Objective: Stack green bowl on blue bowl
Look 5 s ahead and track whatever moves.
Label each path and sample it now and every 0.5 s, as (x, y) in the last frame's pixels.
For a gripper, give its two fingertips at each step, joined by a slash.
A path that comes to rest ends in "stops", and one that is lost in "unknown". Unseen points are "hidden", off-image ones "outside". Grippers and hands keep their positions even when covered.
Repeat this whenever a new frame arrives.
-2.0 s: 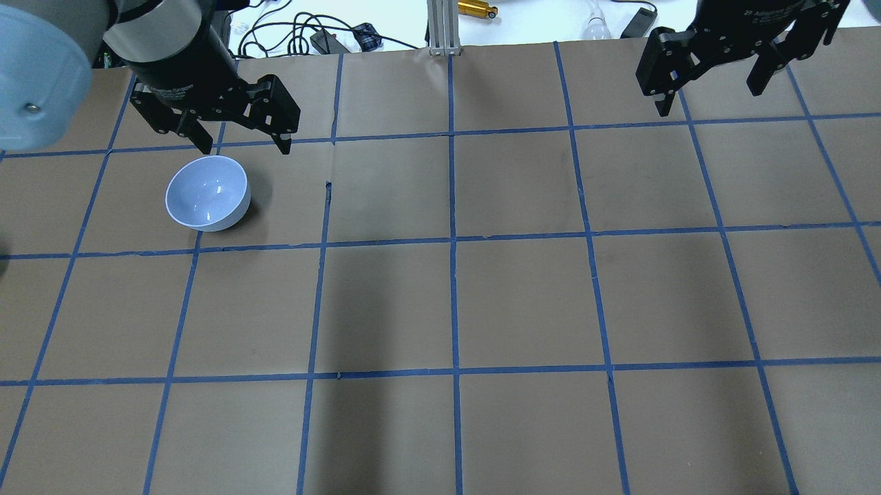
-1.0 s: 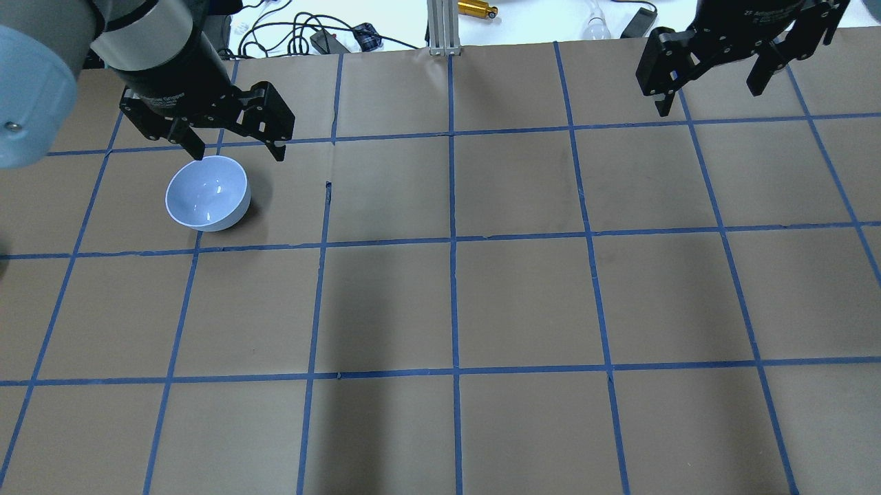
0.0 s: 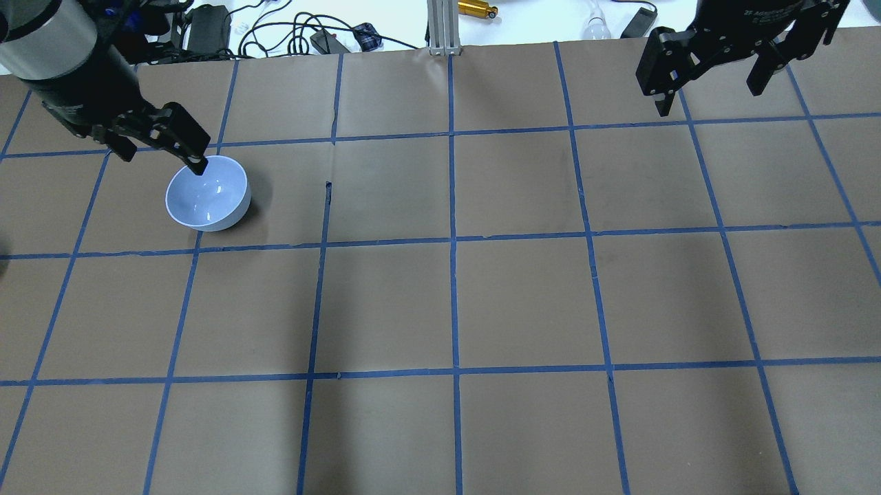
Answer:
left gripper: (128, 159)/(200, 173) (28, 183)/(89, 205) outside outside outside outside outside outside outside outside outside

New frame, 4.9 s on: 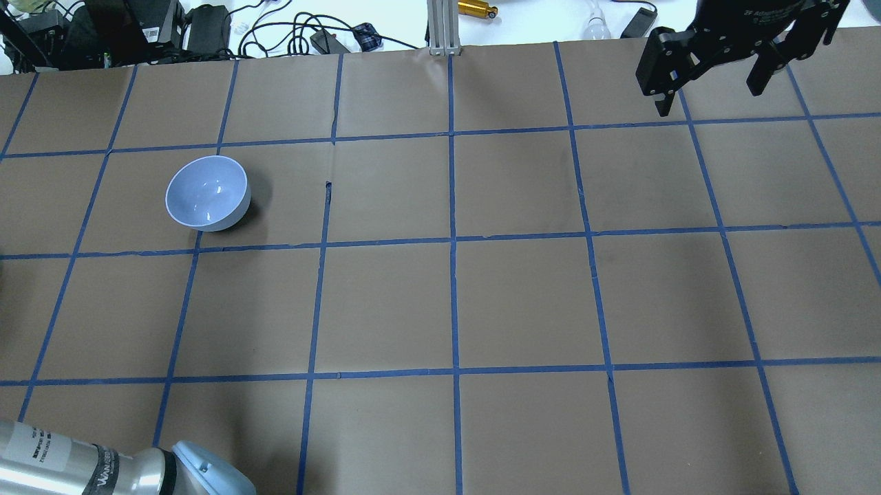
green bowl: hidden hidden hidden (16, 157) (93, 135) (139, 142) (173, 158) (202, 187) stops
left gripper: outside outside outside outside (88, 147)/(101, 170) (117, 161)/(128, 184) (154, 179)/(163, 201) (186, 202)/(183, 219) (187, 177)/(179, 227) (202, 145)/(210, 200) (211, 130)/(235, 177)

